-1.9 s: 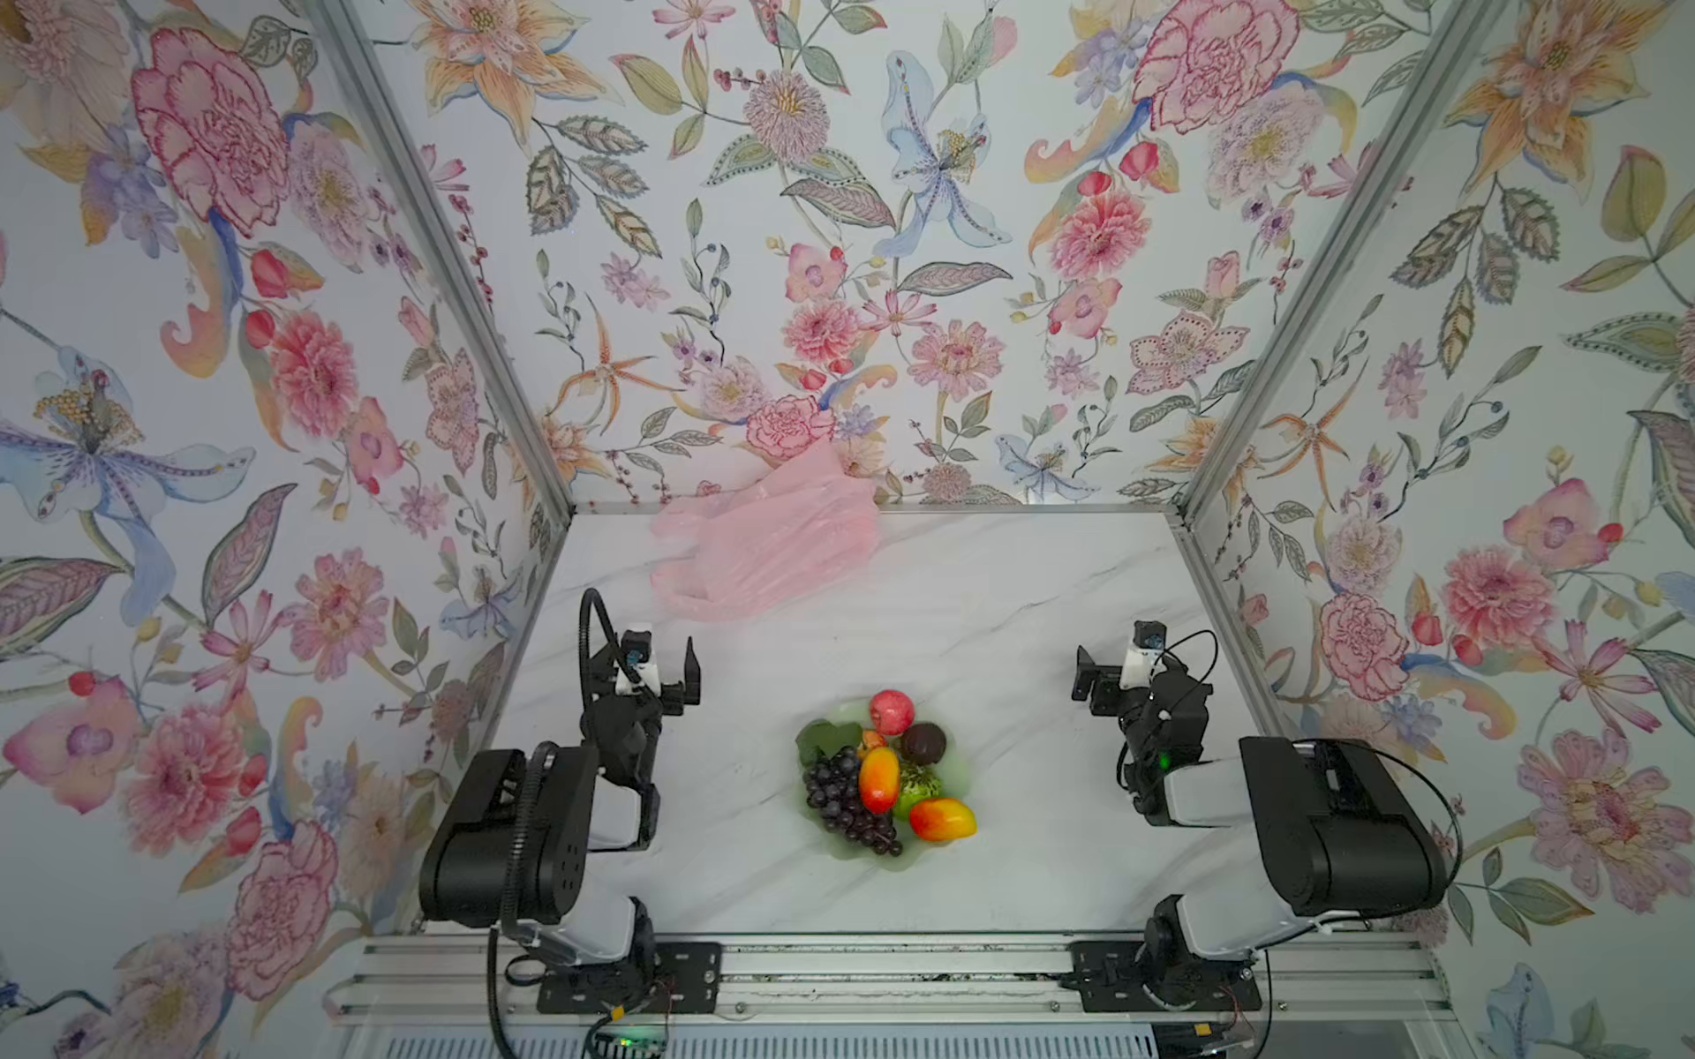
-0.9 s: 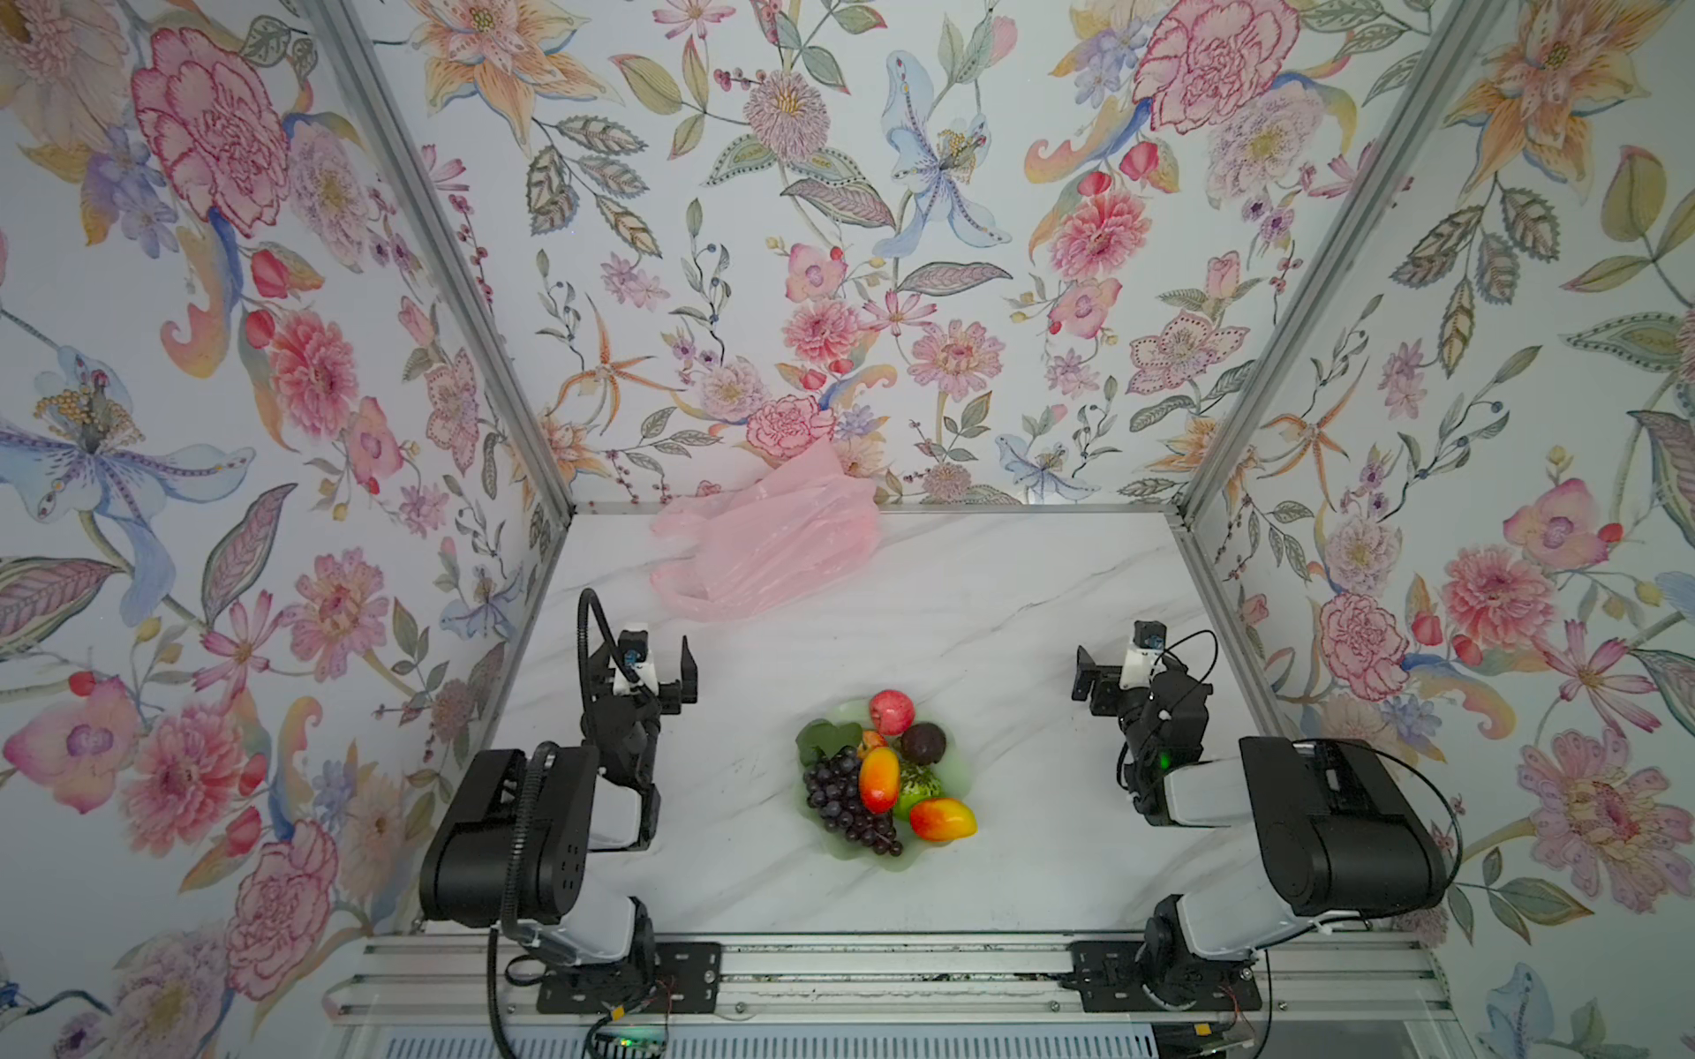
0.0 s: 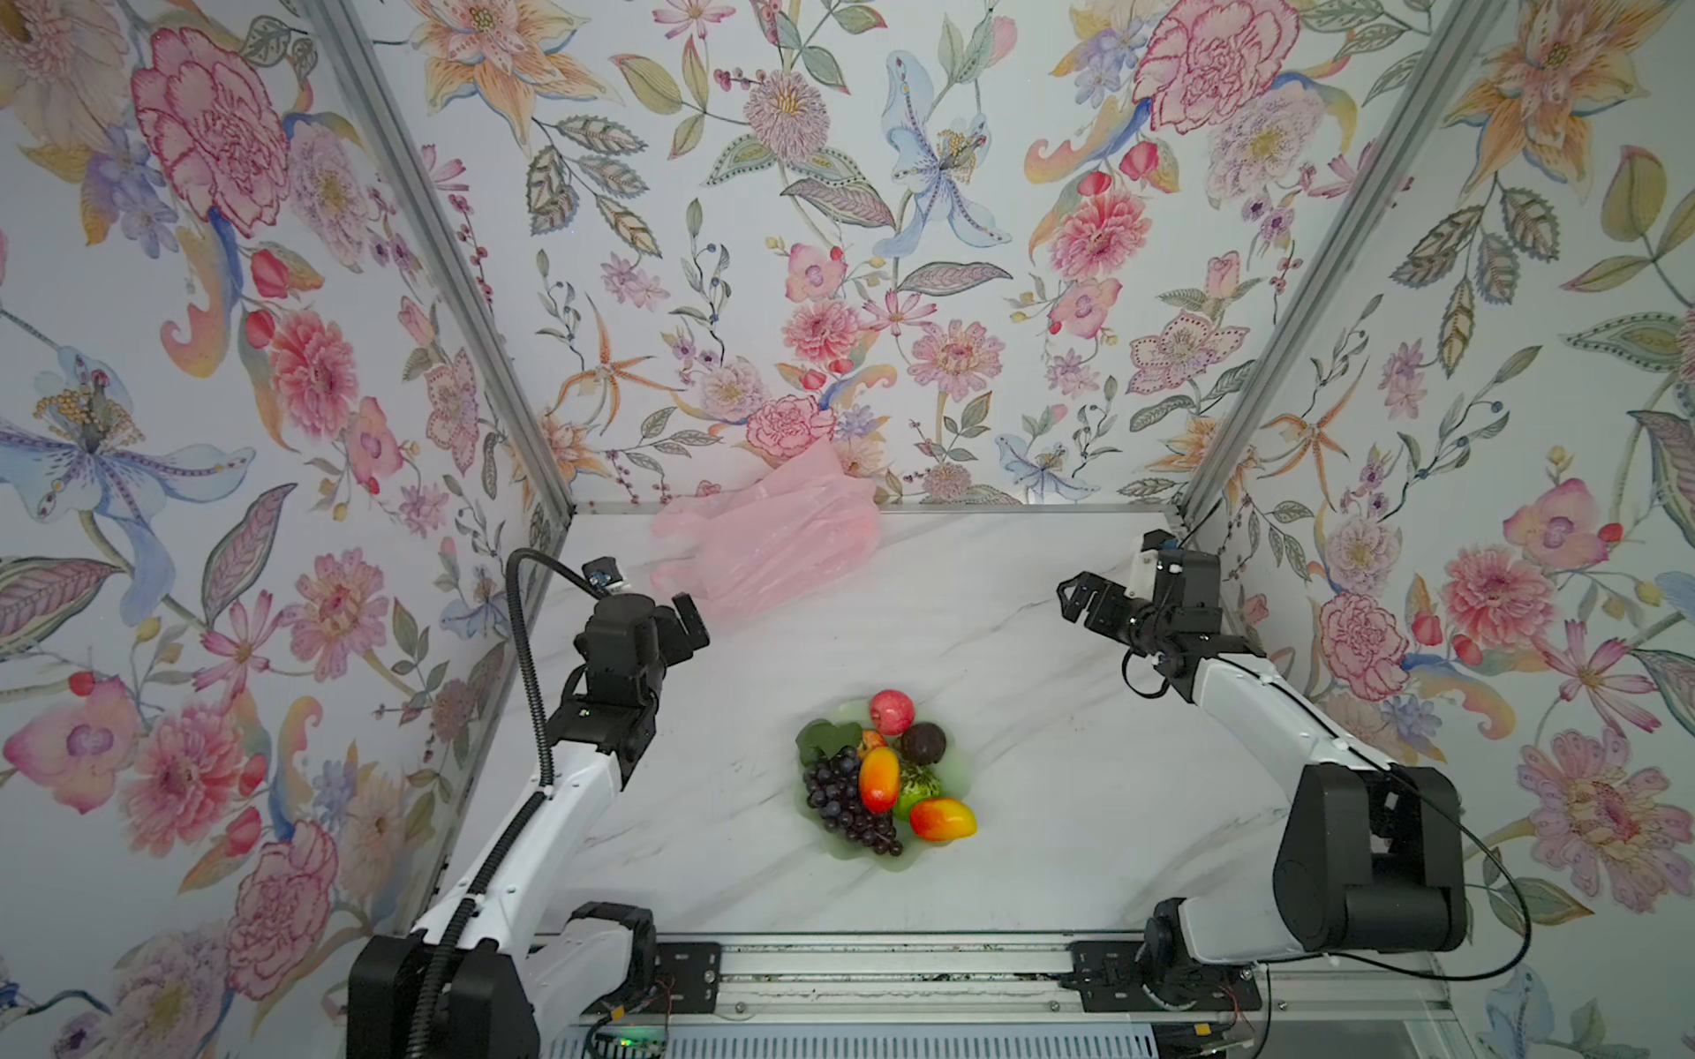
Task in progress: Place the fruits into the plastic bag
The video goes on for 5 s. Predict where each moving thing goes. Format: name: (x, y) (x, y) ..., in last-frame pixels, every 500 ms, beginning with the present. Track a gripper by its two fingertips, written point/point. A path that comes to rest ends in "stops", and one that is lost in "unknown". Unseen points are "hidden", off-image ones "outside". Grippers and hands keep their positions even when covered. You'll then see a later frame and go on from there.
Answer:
green plate: (882, 784) (882, 784) (882, 784) (882, 784) (882, 781) (880, 776) (877, 769) (885, 744) (903, 718) stops
red-yellow mango: (879, 778) (879, 778) (879, 778) (879, 778) (879, 777) (877, 773) (874, 767) (882, 740) (901, 710) stops
red-yellow mango: (943, 821) (943, 821) (943, 821) (943, 821) (944, 817) (941, 809) (935, 800) (935, 780) (946, 757) stops
dark grape bunch: (847, 797) (847, 797) (847, 797) (847, 797) (847, 796) (846, 792) (845, 786) (849, 754) (866, 724) stops
pink-red peach: (890, 710) (890, 710) (890, 710) (890, 710) (889, 708) (887, 705) (887, 698) (904, 677) (927, 656) stops
dark brown round fruit: (924, 741) (924, 741) (924, 741) (924, 741) (923, 739) (920, 734) (919, 728) (929, 711) (948, 691) stops
green round fruit: (916, 789) (916, 789) (916, 789) (916, 789) (916, 786) (914, 781) (911, 775) (915, 754) (930, 731) stops
small red apple: (877, 749) (877, 749) (877, 749) (877, 749) (875, 748) (874, 744) (874, 738) (884, 715) (903, 689) stops
robot's left gripper: (619, 623)/(687, 599) (721, 697)/(775, 669) (755, 740)/(788, 724) (775, 766)/(798, 757) (791, 767)/(811, 759) (793, 765)/(813, 757) (793, 766)/(813, 757) (780, 756)/(812, 743) (766, 732)/(807, 714) (739, 640)/(793, 617) (699, 567)/(752, 542)
robot's right gripper: (1060, 588)/(1113, 611) (955, 675)/(994, 694) (957, 750)/(990, 763) (961, 768)/(985, 776) (955, 771)/(967, 775) (947, 763)/(953, 765) (946, 759)/(950, 760) (954, 741)/(957, 742) (970, 723)/(973, 724) (974, 722)/(1001, 738) (1009, 684)/(1046, 704)

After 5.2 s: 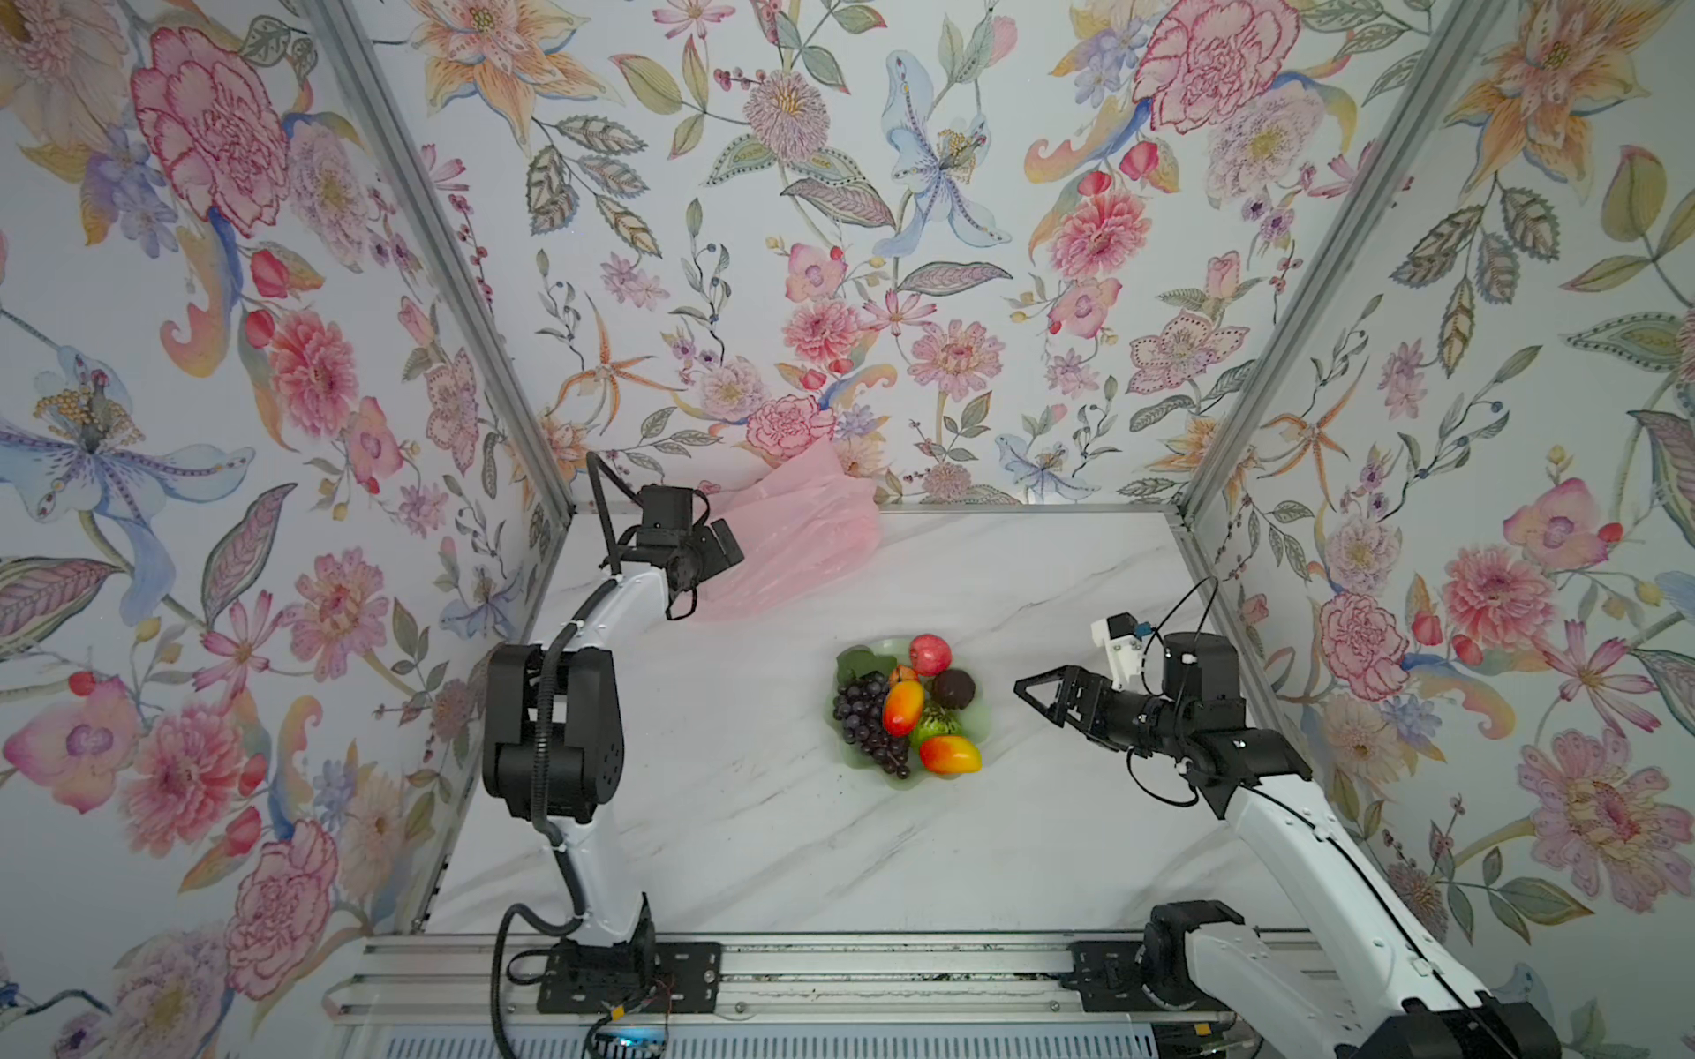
pink plastic bag: (768, 537) (777, 533) (797, 524) (887, 532) (923, 539) (933, 541) (945, 551) (969, 572) (1001, 620) (1015, 625) (1020, 633)
robot's left gripper: (676, 572)/(728, 543) (657, 588)/(685, 561) (730, 546)/(731, 546) (872, 509)/(873, 508) (917, 507)/(917, 506) (929, 513)/(930, 512) (861, 486)/(920, 464) (786, 491)/(848, 494) (813, 513)/(859, 546) (837, 489)/(872, 526) (865, 509)/(886, 538)
robot's right gripper: (1017, 687)/(1054, 707) (1023, 682)/(1063, 709) (1004, 628)/(1050, 647) (926, 631)/(975, 594) (893, 585)/(935, 543) (905, 559)/(917, 547) (984, 513)/(986, 512) (995, 539)/(997, 538) (1014, 528)/(1016, 527) (1027, 540)/(1029, 538) (1033, 542)/(1035, 541)

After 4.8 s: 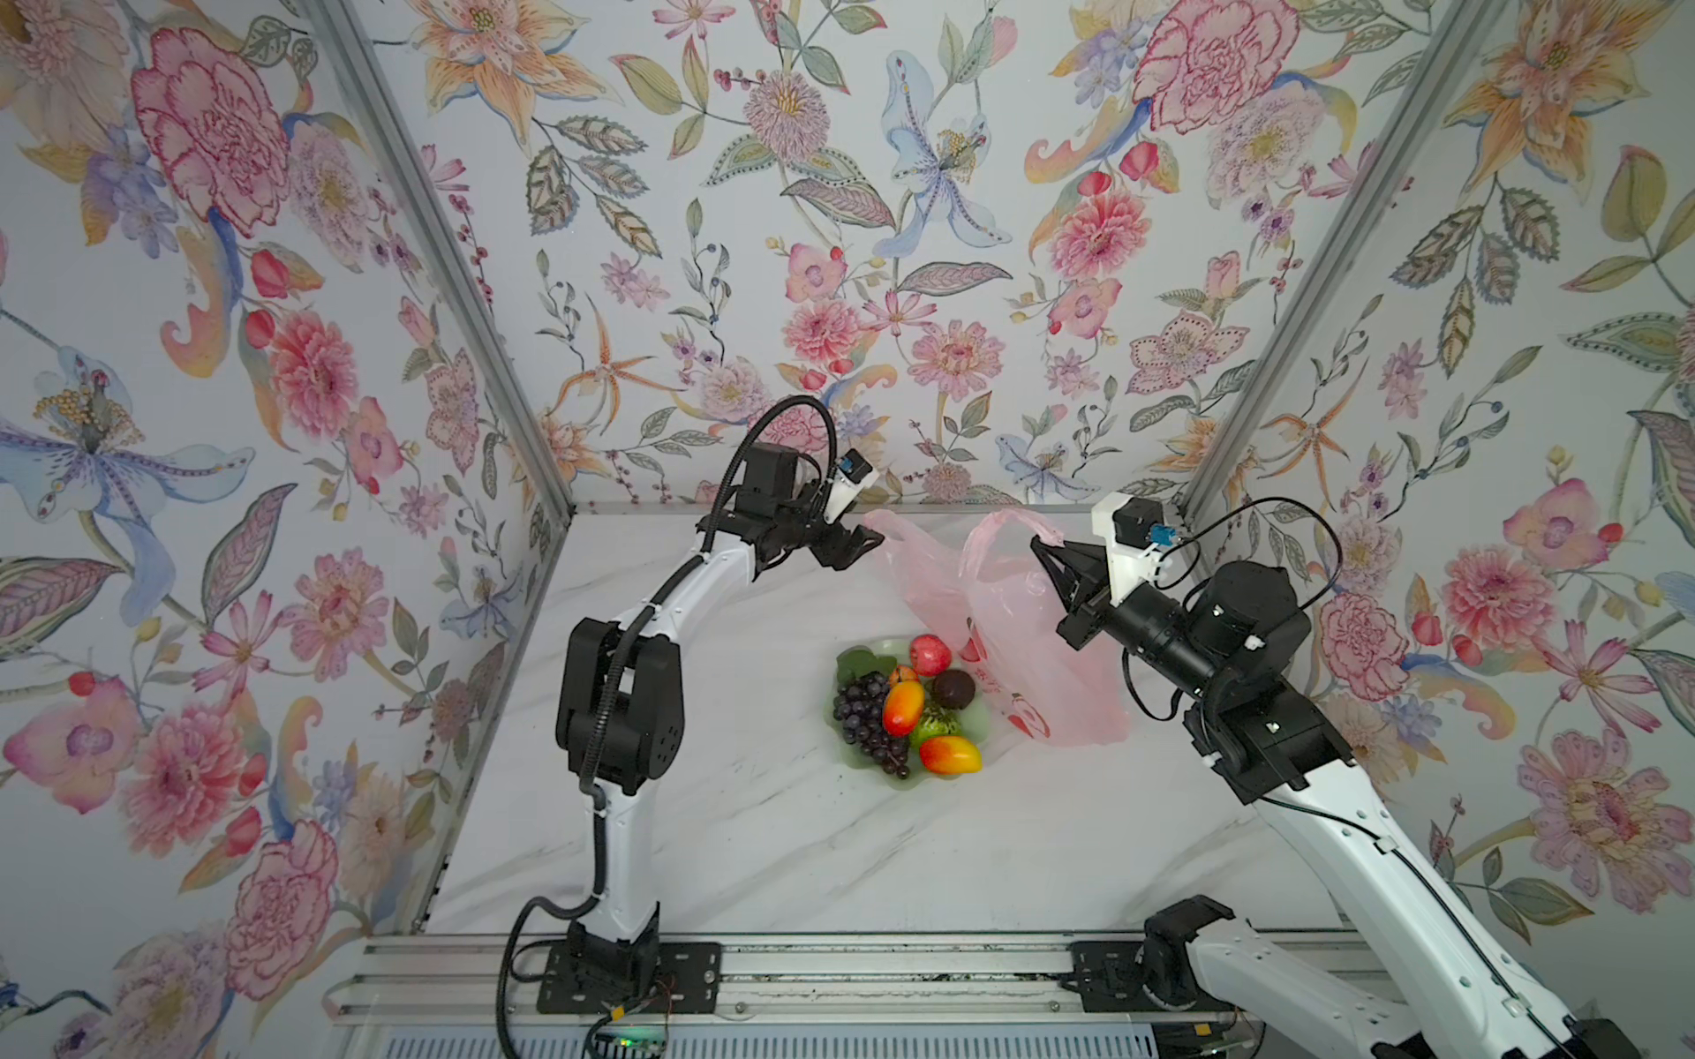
pink plastic bag: (1020, 633) (1020, 633) (908, 519) (926, 550) (944, 581) (955, 588) (936, 497) (917, 407) (895, 346) (868, 332) (803, 499)
robot's left gripper: (855, 504)/(881, 537) (882, 520)/(883, 520) (805, 421)/(806, 421) (860, 489)/(861, 489) (895, 508)/(896, 508) (899, 516)/(900, 516) (828, 397)/(829, 397) (765, 248)/(766, 248) (755, 604)/(756, 604) (708, 164)/(709, 164) (693, 667)/(694, 667)
robot's right gripper: (1032, 542)/(1034, 540) (1044, 537)/(1047, 536) (1006, 531)/(1007, 529) (1050, 555)/(1100, 558) (1068, 652)/(1105, 708) (1056, 689)/(1077, 718) (1044, 457)/(1045, 458) (1033, 321)/(1036, 320) (957, 576)/(959, 576) (1045, 188)/(1047, 187) (921, 614)/(923, 614)

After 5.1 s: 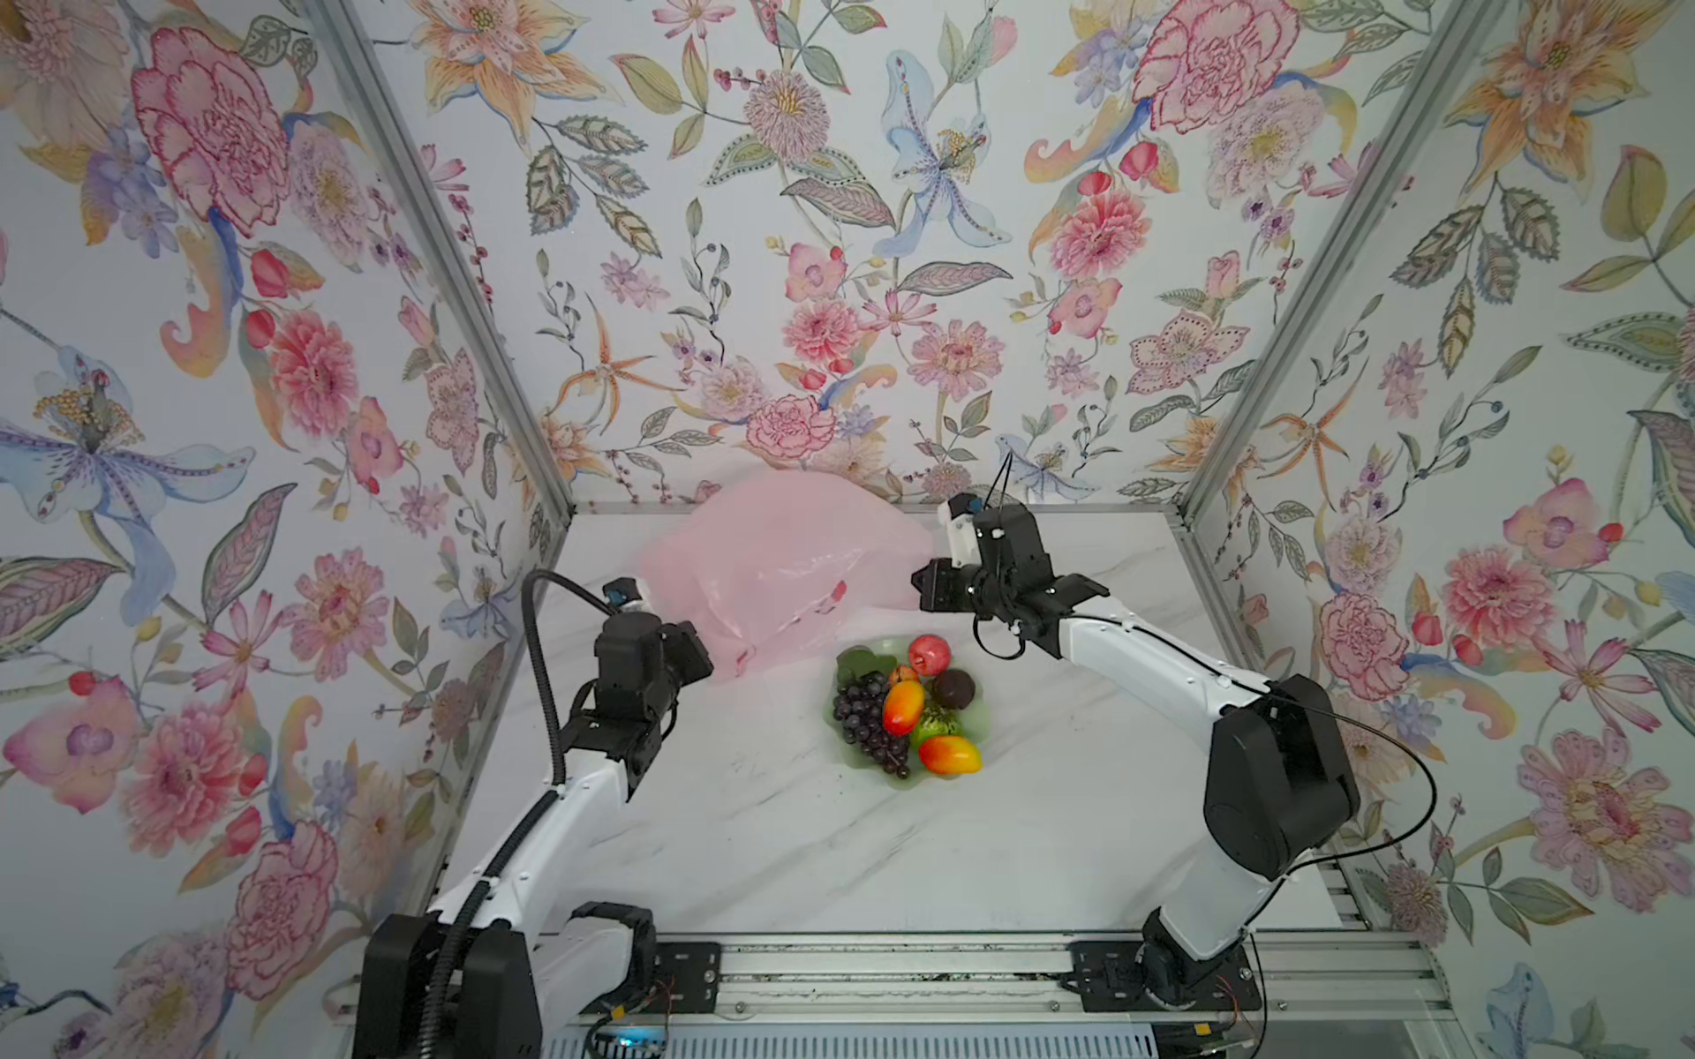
red-yellow mango: (903, 707) (903, 707) (903, 707) (903, 707) (903, 707) (903, 707) (903, 707) (903, 707) (901, 709) (902, 695) (877, 672)
robot's left gripper: (688, 631)/(689, 631) (672, 622)/(673, 621) (683, 623)/(683, 622) (724, 614)/(724, 613) (737, 620)/(738, 619) (739, 617)/(740, 617) (737, 625)/(738, 625) stops
robot's right gripper: (913, 580)/(915, 580) (901, 546)/(902, 547) (886, 542)/(901, 544) (935, 574)/(984, 588) (946, 618)/(1007, 631) (898, 689)/(954, 699) (891, 695)/(941, 705) (883, 701)/(927, 710) (881, 702)/(914, 709) (881, 686)/(913, 694) (875, 666)/(902, 677)

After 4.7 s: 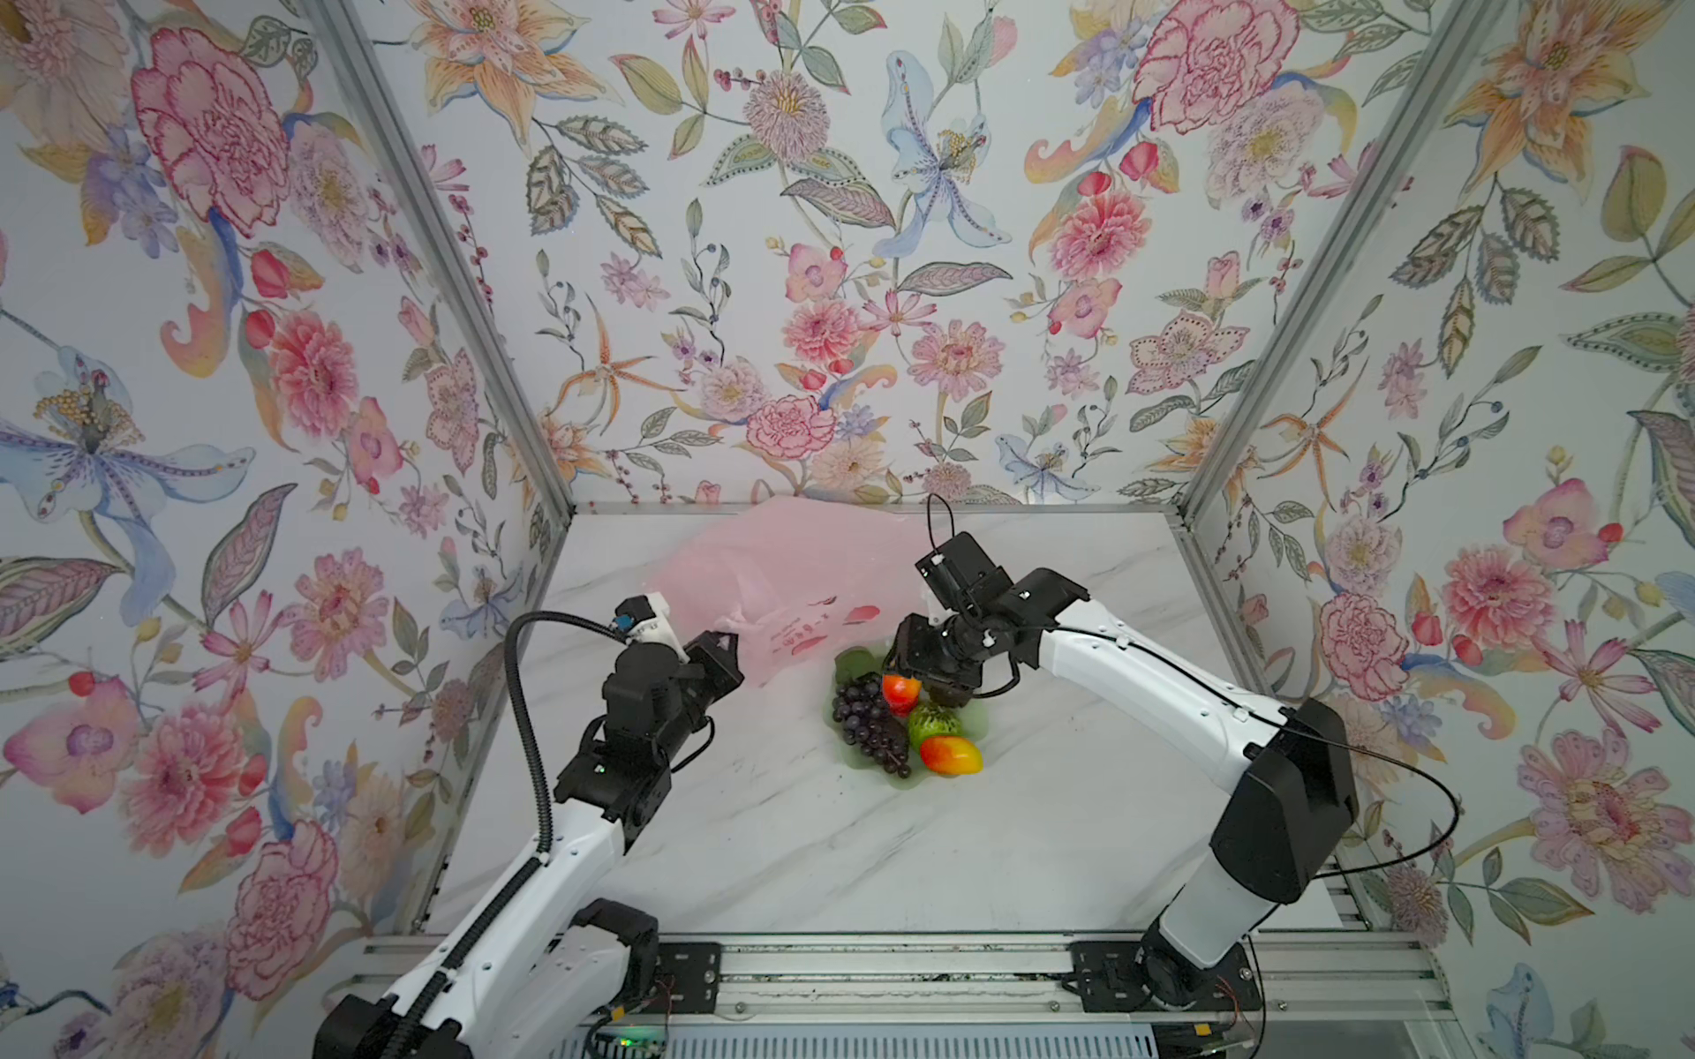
red-yellow mango: (903, 686) (859, 662) (822, 638) (816, 623) (807, 621) (784, 613) (753, 609) (734, 606) stops
robot's right gripper: (886, 668)/(917, 678) (850, 658)/(872, 671) (807, 614)/(824, 630) (804, 603)/(822, 623) (804, 604)/(822, 626) (780, 574)/(805, 606) (784, 575)/(811, 606) (798, 581)/(828, 607) (831, 614)/(874, 627) (919, 703)/(981, 688) (921, 766)/(986, 746)

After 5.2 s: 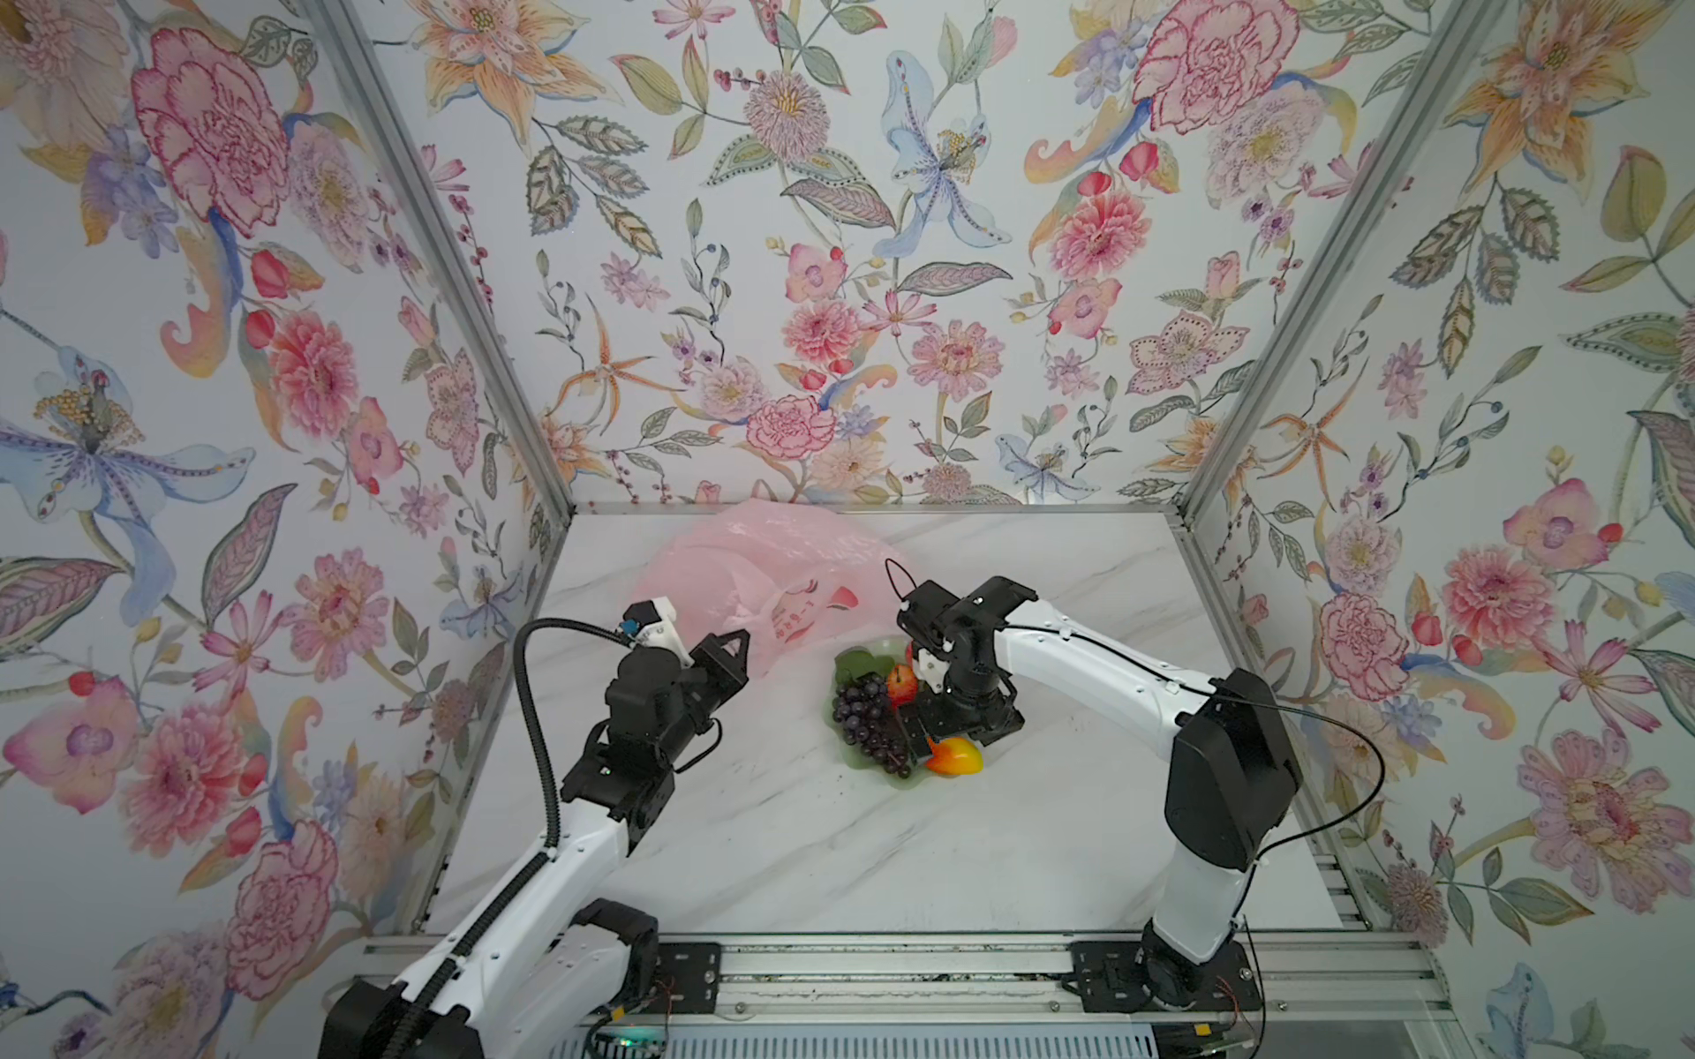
red-yellow mango: (953, 755) (951, 755) (955, 759) (954, 760) (944, 760) (940, 760) (940, 743) (928, 687) (858, 640) (813, 626) (808, 617)
robot's right gripper: (915, 762)/(981, 744) (910, 763)/(975, 745) (914, 767)/(975, 750) (919, 770)/(974, 750) (923, 779)/(970, 752) (920, 761)/(959, 739) (923, 756)/(948, 742) (919, 701)/(945, 696) (843, 617)/(863, 629) (790, 618)/(809, 634) (788, 597)/(807, 617)

